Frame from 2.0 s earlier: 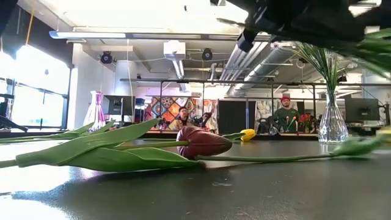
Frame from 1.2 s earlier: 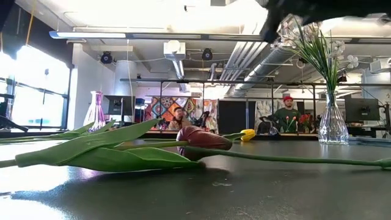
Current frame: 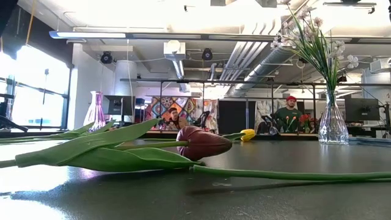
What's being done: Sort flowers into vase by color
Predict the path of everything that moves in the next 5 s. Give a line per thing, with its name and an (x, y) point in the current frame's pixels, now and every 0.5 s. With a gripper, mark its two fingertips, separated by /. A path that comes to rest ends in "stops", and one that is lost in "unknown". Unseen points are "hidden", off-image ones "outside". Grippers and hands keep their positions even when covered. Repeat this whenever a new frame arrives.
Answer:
white flower bunch: hidden hidden hidden (288, 37) (284, 17) (281, 9) (280, 23) (290, 37) (307, 46) (323, 55) (332, 53)
left gripper: outside outside outside (260, 38)/(260, 34) (263, 24)/(263, 20) (269, 21)/(268, 17) (272, 34)/(271, 30) (271, 53)/(270, 49) (270, 72)/(269, 68) (268, 90)/(267, 87) (266, 98)/(265, 95)
right gripper: outside outside outside (309, 32)/(305, 14) (300, 34)/(289, 12) (274, 21)/(271, 10) (256, 19)/(259, 17) (264, 34)/(267, 32) (282, 50)/(284, 48) (300, 66)/(302, 63) (307, 65)/(309, 63)

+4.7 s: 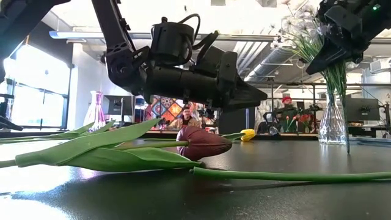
white flower bunch: (330, 58) (333, 49) (337, 40) (336, 30) (331, 18) (333, 14) (336, 16) (334, 29) (330, 48) (326, 55) (322, 56)
left gripper: (267, 98)/(266, 95) (265, 99)/(265, 96) (264, 102)/(264, 99) (263, 108)/(262, 105) (261, 112)/(260, 109) (260, 115)/(260, 112) (260, 116)/(259, 113) (259, 116)/(259, 114) (259, 119)/(258, 116) (258, 122)/(257, 119) (257, 125)/(257, 122)
right gripper: (307, 72)/(309, 70) (307, 61)/(309, 59) (309, 53)/(311, 50) (309, 43)/(310, 40) (305, 30)/(307, 27) (311, 25)/(313, 22) (316, 26)/(318, 24) (318, 36)/(321, 33) (321, 54)/(324, 52) (320, 64)/(324, 63) (318, 66)/(321, 65)

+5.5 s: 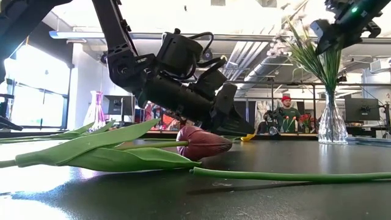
left gripper: (255, 133)/(254, 130) (253, 133)/(252, 130) (252, 127)/(251, 124) (251, 123)/(250, 120) (250, 123)/(249, 120) (249, 123)/(249, 120) (249, 123)/(249, 120) (249, 127)/(249, 123) (239, 117)/(239, 114) (227, 105)/(227, 101) (223, 101)/(228, 95)
right gripper: (316, 53)/(321, 52) (319, 42)/(325, 43) (322, 40)/(331, 42) (327, 35)/(334, 37) (334, 26)/(342, 30) (340, 30)/(348, 37) (336, 9)/(344, 9) (320, 13)/(331, 0) (323, 38)/(332, 21) (330, 65)/(338, 47) (322, 73)/(328, 57)

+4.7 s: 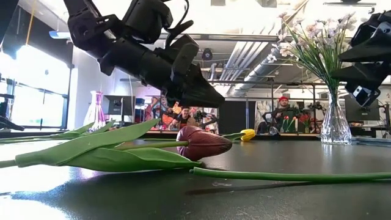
yellow tulip: (324, 177) (324, 177) (324, 177) (324, 177) (324, 177) (324, 177) (324, 177) (324, 177) (322, 174) (321, 170) (325, 141)
left gripper: (224, 102)/(224, 98) (218, 104)/(226, 98) (203, 120)/(212, 118) (206, 128)/(210, 126) (200, 133)/(206, 130) (183, 138)/(187, 136) (189, 130)/(192, 128) (215, 114)/(217, 113) (263, 101)/(258, 108) (310, 89)/(299, 103) (305, 96)/(294, 104)
right gripper: (330, 75)/(337, 57) (314, 79)/(318, 64) (292, 105)/(289, 95) (285, 106)/(280, 96) (283, 109)/(279, 98) (288, 114)/(284, 104) (310, 127)/(307, 108) (335, 142)/(336, 110) outside outside outside

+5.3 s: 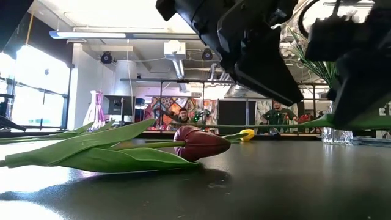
yellow tulip: (327, 123) (335, 122) (322, 117) (311, 113) (304, 109) (282, 94) (231, 62) (175, 29) (138, 32) (111, 34) (106, 43)
left gripper: (302, 100)/(291, 105) (296, 117)/(285, 123) (292, 120)/(283, 125) (291, 119)/(283, 123) (284, 117)/(279, 120) (264, 104)/(261, 107) (222, 70)/(220, 74) (176, 35)/(174, 39) (141, 37)/(138, 39) (114, 40)/(111, 41) (108, 48)/(105, 48)
right gripper: (335, 127)/(332, 122) (322, 125)/(319, 121) (317, 120)/(314, 115) (311, 116)/(308, 111) (303, 86)/(302, 78) (304, 66)/(304, 53) (309, 70)/(310, 57) (302, 77)/(303, 64) (302, 86)/(302, 74) (298, 93)/(296, 82) (294, 94)/(292, 84)

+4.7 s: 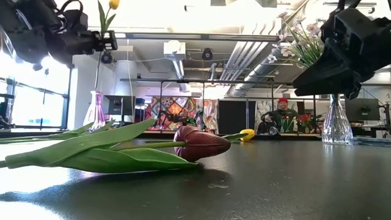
yellow tulip: (104, 34) (107, 50) (109, 67) (106, 77) stops
left gripper: (106, 40)/(103, 41) (110, 53)/(107, 53) (115, 63)/(107, 63) (118, 59)/(100, 59) (124, 57)/(108, 57) (152, 73)/(140, 75) (191, 101)/(182, 103) (204, 117)/(195, 118) (199, 125)/(190, 126) (197, 131)/(188, 133) (199, 136)/(190, 137)
right gripper: (295, 94)/(293, 84) (293, 94)/(291, 84) (292, 94)/(290, 84) (293, 95)/(292, 85) (293, 95)/(292, 85) (300, 100)/(300, 88) (311, 107)/(311, 94) (316, 109)/(316, 96) stops

